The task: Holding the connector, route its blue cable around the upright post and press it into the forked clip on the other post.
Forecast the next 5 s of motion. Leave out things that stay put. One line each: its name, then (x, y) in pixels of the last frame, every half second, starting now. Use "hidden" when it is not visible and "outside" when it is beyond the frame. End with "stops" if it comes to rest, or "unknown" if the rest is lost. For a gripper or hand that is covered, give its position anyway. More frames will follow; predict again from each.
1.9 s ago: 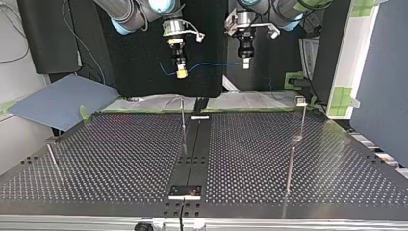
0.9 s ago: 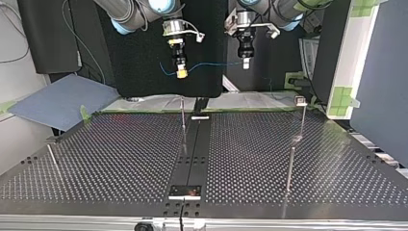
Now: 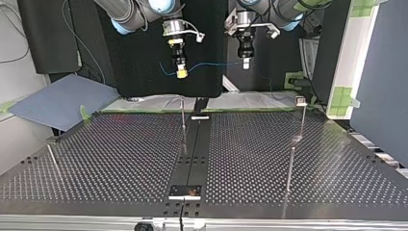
thin blue cable: (221, 65) (221, 65) (221, 65) (221, 65) (221, 65) (221, 65) (223, 64) (224, 65) (225, 66) (224, 66) (219, 84)
robot's left gripper: (246, 67) (246, 67) (246, 67) (246, 67) (246, 67) (246, 67) (246, 67) (246, 67) (252, 69) (253, 67) (254, 76)
robot's right gripper: (182, 73) (182, 73) (182, 73) (182, 73) (182, 73) (182, 73) (187, 73) (188, 73) (188, 73) (185, 75) (172, 95)

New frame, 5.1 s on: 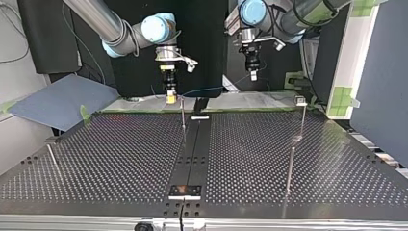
thin blue cable: (218, 88) (221, 107) (223, 117) (233, 126) (241, 126) (245, 126) (249, 128) (252, 134) (253, 141) (252, 147) (249, 150)
robot's left gripper: (254, 79) (257, 91) (265, 98) (277, 109) (294, 117) (313, 130) (320, 146) (329, 163) (347, 175) (330, 174) (324, 175)
robot's right gripper: (172, 99) (176, 117) (178, 133) (184, 120) (193, 125) (202, 131) (205, 137) (201, 135) (199, 137) (199, 143) (199, 148)

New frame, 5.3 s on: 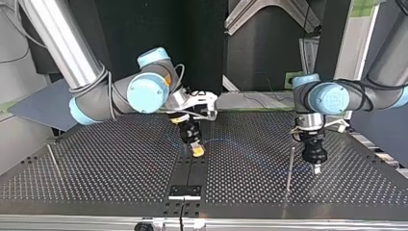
thin blue cable: (247, 152) (246, 147) (244, 141) (244, 140) (246, 137) (247, 132) (245, 129) (244, 125) (243, 123) (241, 120) (240, 115)
robot's left gripper: (318, 171) (308, 164) (302, 162) stops
robot's right gripper: (198, 146) (197, 140) (201, 129) (203, 119) (202, 109) (204, 98) (199, 89) (190, 76) (184, 77) (181, 83) (176, 80)

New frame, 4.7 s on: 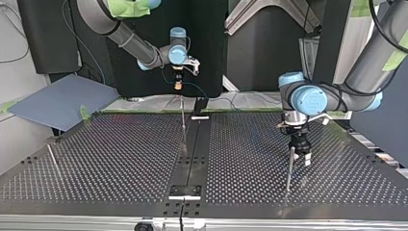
thin blue cable: (241, 118) (240, 113) (239, 109) (236, 106) stops
robot's left gripper: (303, 160) (303, 160) (302, 160) (302, 159) (302, 159) (303, 158) (303, 152) (301, 137) (307, 115) (316, 121) (332, 125)
robot's right gripper: (179, 84) (174, 79) (170, 81) (159, 87) (157, 90) (157, 86) stops

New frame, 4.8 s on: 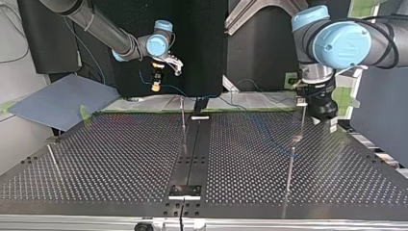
robot's left gripper: (326, 125) (339, 123) (343, 117) (324, 111) (304, 113) (296, 113) (283, 112) (268, 116) (247, 118) (247, 123) (257, 122)

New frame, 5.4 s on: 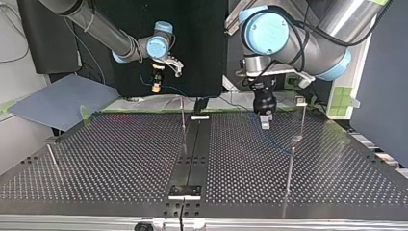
thin blue cable: (235, 105) (235, 105) (235, 106) (234, 107) (232, 109) (231, 113) (228, 117) (224, 128) (223, 132) (222, 135) (222, 137)
robot's left gripper: (268, 122) (265, 123) (266, 132) (258, 135) (262, 146) (265, 160) (262, 166) (268, 185) (277, 209) (274, 210) (271, 196)

